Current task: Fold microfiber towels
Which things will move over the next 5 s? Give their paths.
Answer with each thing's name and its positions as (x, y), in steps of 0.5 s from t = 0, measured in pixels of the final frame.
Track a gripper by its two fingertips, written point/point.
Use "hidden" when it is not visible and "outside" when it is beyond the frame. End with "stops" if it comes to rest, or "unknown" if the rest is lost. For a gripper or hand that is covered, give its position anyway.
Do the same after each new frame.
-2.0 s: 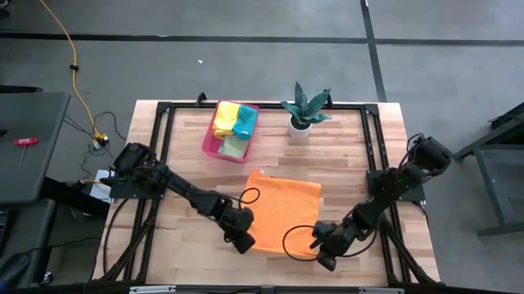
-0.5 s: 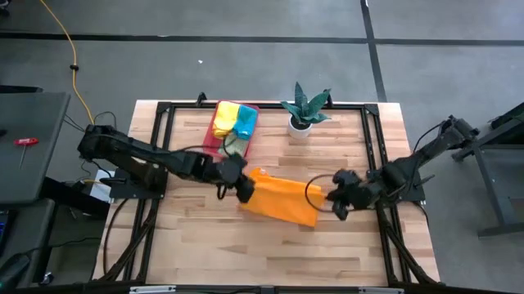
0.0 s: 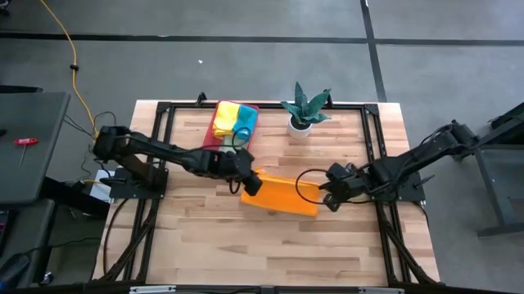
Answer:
orange microfiber towel: (281, 194) (283, 194) (279, 205) (279, 204) (278, 203) (278, 202) (276, 199) stops
robot's left gripper: (256, 174)/(256, 174) (255, 187)/(255, 187) (242, 219)/(242, 219) (248, 210)/(248, 210) (254, 182)/(254, 182) (255, 178)/(255, 178) (251, 174)/(251, 174) (252, 168)/(252, 168) (252, 167)/(252, 167) (250, 155)/(253, 161) (264, 175)/(266, 184)
robot's right gripper: (327, 189)/(327, 189) (326, 211)/(326, 211) (323, 247)/(323, 247) (321, 237)/(321, 237) (322, 208)/(322, 208) (323, 199)/(323, 199) (321, 199)/(321, 199) (321, 198)/(321, 198) (319, 197)/(319, 196) (318, 193)/(325, 189) (320, 197)/(326, 191)

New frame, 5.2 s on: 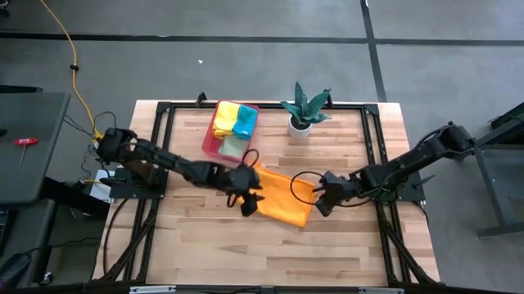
orange microfiber towel: (276, 196) (276, 196) (275, 196) (273, 195) (274, 196) (278, 197) (276, 205) (273, 209) (273, 209) (272, 211) (270, 214)
robot's left gripper: (263, 189)/(265, 198) (237, 198)/(238, 198) (240, 195)/(240, 195) (229, 198)/(229, 198) (231, 199)/(231, 199) (265, 198)/(265, 198) (263, 219)/(263, 219) (259, 226)/(259, 226) stops
robot's right gripper: (316, 203)/(321, 198) (308, 196)/(308, 195) (304, 193)/(304, 193) (307, 194)/(307, 194) (305, 194)/(305, 194) (321, 188)/(321, 188) (321, 199)/(321, 199) (315, 209)/(315, 209) (314, 210)/(314, 210) (310, 184)/(310, 184) (305, 168)/(305, 168)

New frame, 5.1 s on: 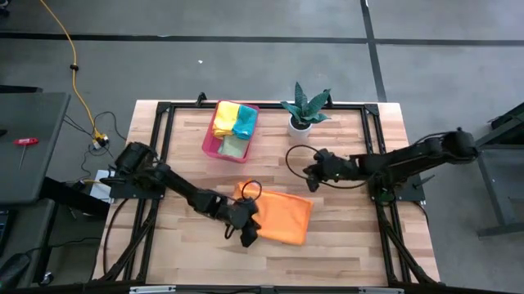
orange microfiber towel: (270, 215) (270, 215) (270, 215) (269, 216) (272, 207) (273, 208) (271, 208) stops
robot's left gripper: (260, 227)/(260, 227) (257, 188)/(257, 188) (253, 188)/(253, 188) (265, 207)/(265, 207) (263, 218)/(263, 218) (261, 228)/(261, 228) (261, 224)/(261, 224) (252, 207)/(252, 207) (242, 194)/(242, 194) (236, 172)/(236, 172) (237, 197)/(237, 197)
robot's right gripper: (303, 170)/(303, 170) (306, 170)/(306, 170) (313, 197)/(313, 197) (311, 214)/(311, 214) (306, 188)/(306, 188) (295, 173)/(295, 173) (299, 203)/(299, 203) (300, 215)/(300, 215) (302, 216)/(302, 216) (302, 216)/(302, 216) (299, 213)/(299, 213)

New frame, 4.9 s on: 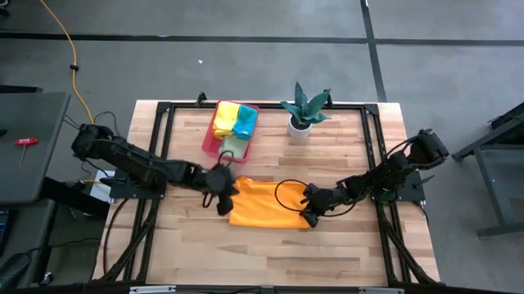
robot's left gripper: (239, 192)/(239, 192) (226, 225)/(226, 225) (229, 221)/(228, 225) (231, 222)/(228, 232) (231, 224)/(229, 231) (231, 228)/(230, 228) (230, 228)/(230, 228) (224, 232)/(224, 232) (223, 224)/(223, 224) (227, 203)/(227, 203) (227, 197)/(227, 197)
robot's right gripper: (300, 215)/(300, 215) (299, 211)/(299, 211) (311, 218)/(311, 218) (312, 225)/(313, 217) (311, 226)/(311, 218) (307, 230)/(306, 222) (307, 229)/(306, 222) (307, 229)/(307, 228) (303, 221)/(303, 221) (301, 202)/(301, 202) (303, 195)/(303, 195)

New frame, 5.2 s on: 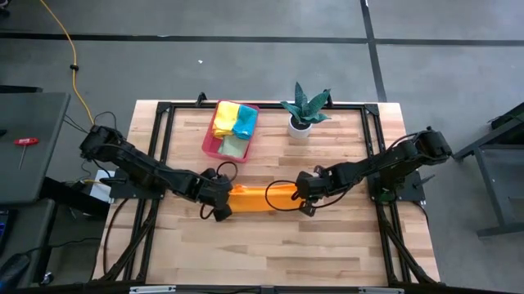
orange microfiber towel: (264, 198) (264, 198) (267, 198) (267, 198) (267, 198) (267, 198) (278, 196) (293, 193) (291, 193) (289, 193) (284, 193)
robot's left gripper: (228, 196)/(228, 196) (227, 191)/(229, 194) (220, 180)/(224, 188) (231, 194)/(232, 200) (230, 192)/(232, 198) (230, 192)/(232, 198) (230, 192)/(232, 198) (240, 187)/(242, 192) (254, 198)/(254, 198) (259, 197)/(259, 197) (259, 197)/(259, 197)
robot's right gripper: (304, 194)/(304, 194) (302, 194)/(304, 191) (308, 188)/(313, 179) (310, 201)/(317, 199) (300, 199)/(307, 198) (294, 201)/(300, 199) (314, 194)/(314, 194) (329, 189)/(329, 189) (327, 189)/(327, 189) (318, 189)/(318, 189) (302, 193)/(302, 193)

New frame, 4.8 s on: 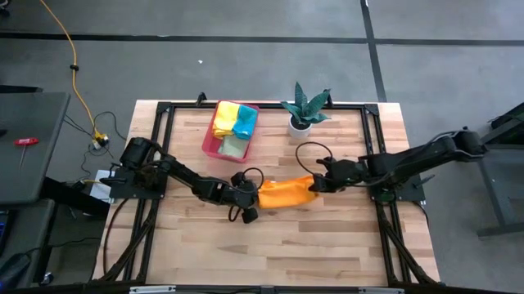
orange microfiber towel: (287, 193) (279, 194) (278, 194) (278, 194) (278, 194) (277, 194) (277, 194) (278, 193) stops
robot's left gripper: (259, 197)/(259, 197) (259, 197)/(259, 197) (259, 197)/(259, 197) (259, 197)/(259, 197) (259, 197)/(259, 197) (259, 197)/(259, 197) (259, 197)/(259, 197) (259, 197)/(259, 197) (254, 198)/(254, 198) (258, 176)/(258, 176) (280, 187)/(280, 187)
robot's right gripper: (310, 189)/(310, 189) (289, 196)/(289, 196) (272, 199)/(272, 199) (270, 196)/(270, 196) (264, 193)/(267, 194) (263, 196)/(267, 196) (270, 191)/(275, 189) (282, 190)/(282, 190) (279, 185)/(279, 184) (300, 166)/(300, 166) (307, 156)/(307, 156)

